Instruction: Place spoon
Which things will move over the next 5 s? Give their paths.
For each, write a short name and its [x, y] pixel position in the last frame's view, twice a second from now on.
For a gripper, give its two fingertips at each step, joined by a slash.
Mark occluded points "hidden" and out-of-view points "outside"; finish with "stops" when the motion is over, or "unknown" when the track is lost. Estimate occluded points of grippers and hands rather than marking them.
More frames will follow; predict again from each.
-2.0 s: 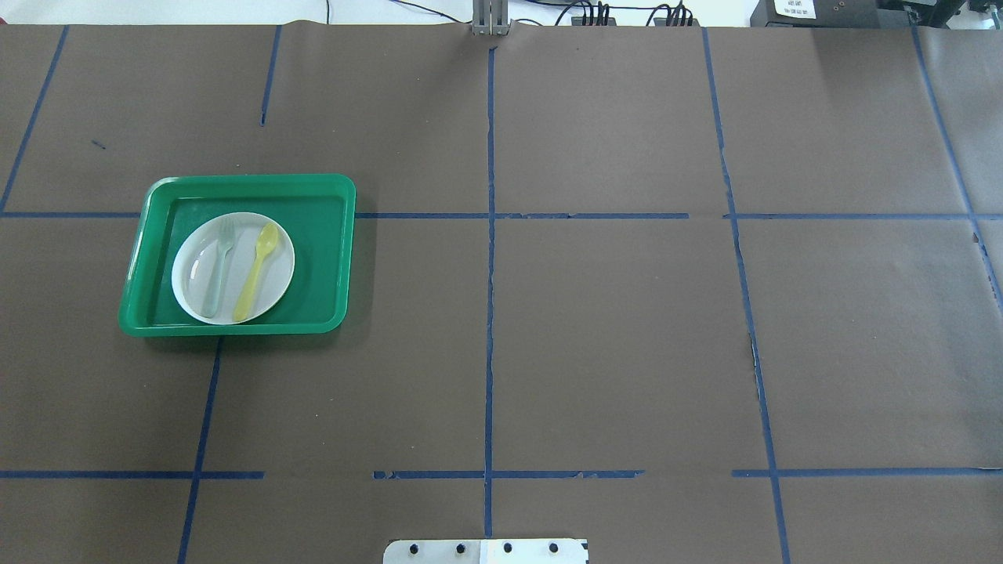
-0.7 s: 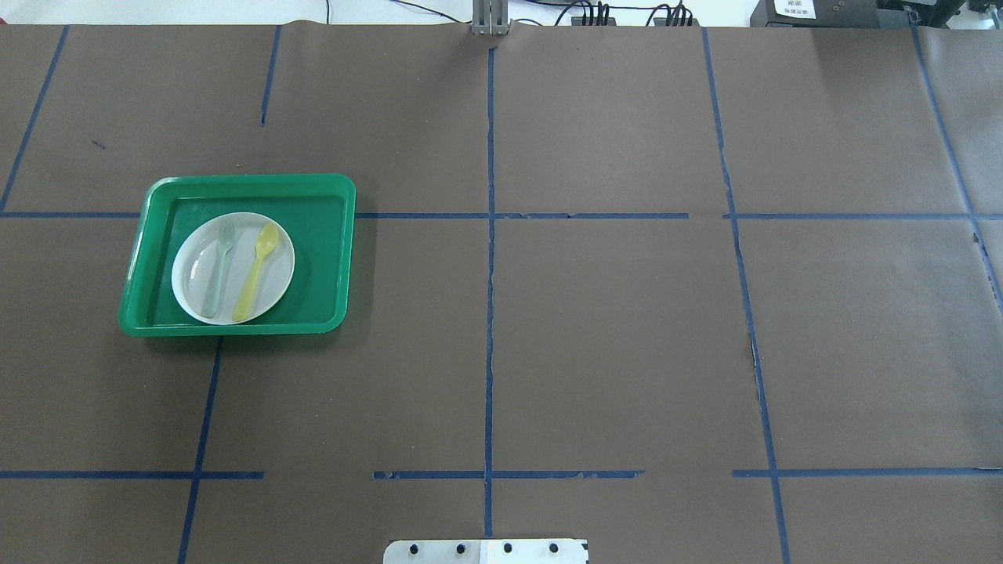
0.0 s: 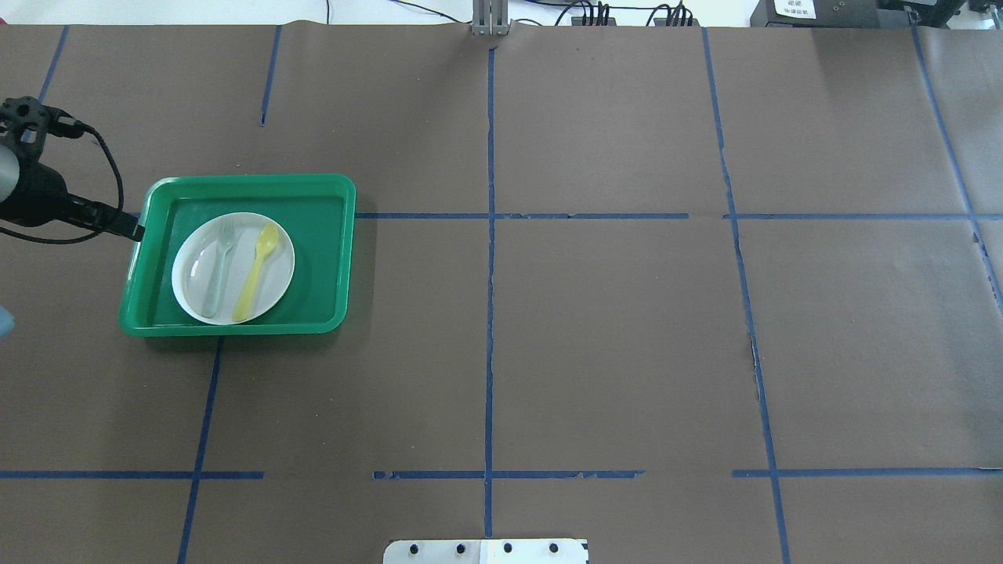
yellow plastic spoon: [255, 269] [255, 269] [255, 269] [255, 269] [255, 269] [255, 269] [255, 270] [255, 271] [254, 269] [262, 264] [314, 255]
robot's left gripper: [88, 220]/[143, 234] [176, 225]/[225, 238] [221, 239]/[248, 248] [237, 249]/[263, 257] [240, 256]/[262, 262] [240, 257]/[261, 262] [246, 264]/[265, 268] [252, 269]/[264, 272] [250, 270]/[258, 272] [256, 263]/[265, 263] [317, 258]/[326, 257]

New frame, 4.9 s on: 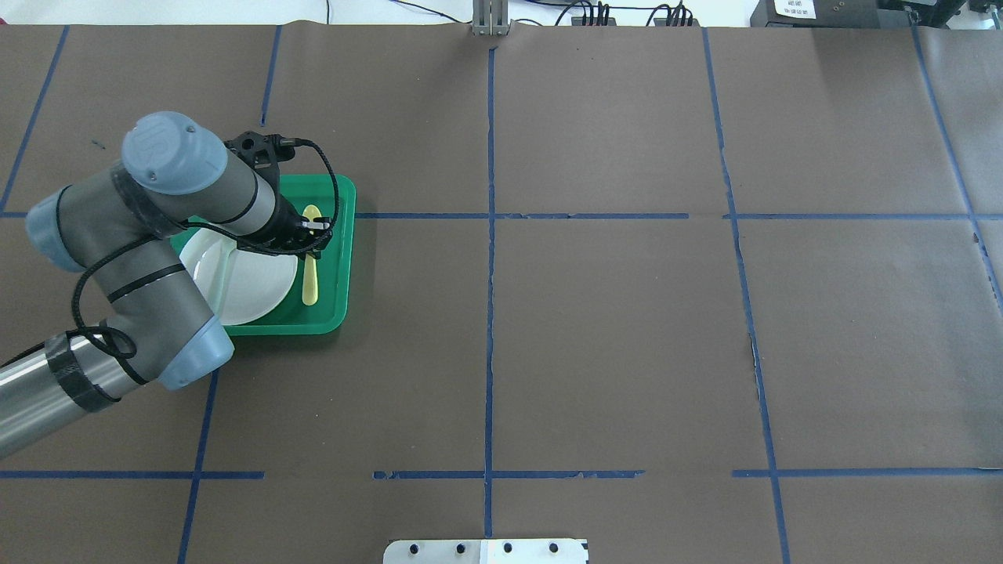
robot's left gripper: [305, 253]/[314, 252] [322, 262]/[331, 261] [311, 254]/[321, 253] [287, 247]/[336, 244] [261, 207]/[319, 202] [98, 166]/[162, 174] outside outside outside stops

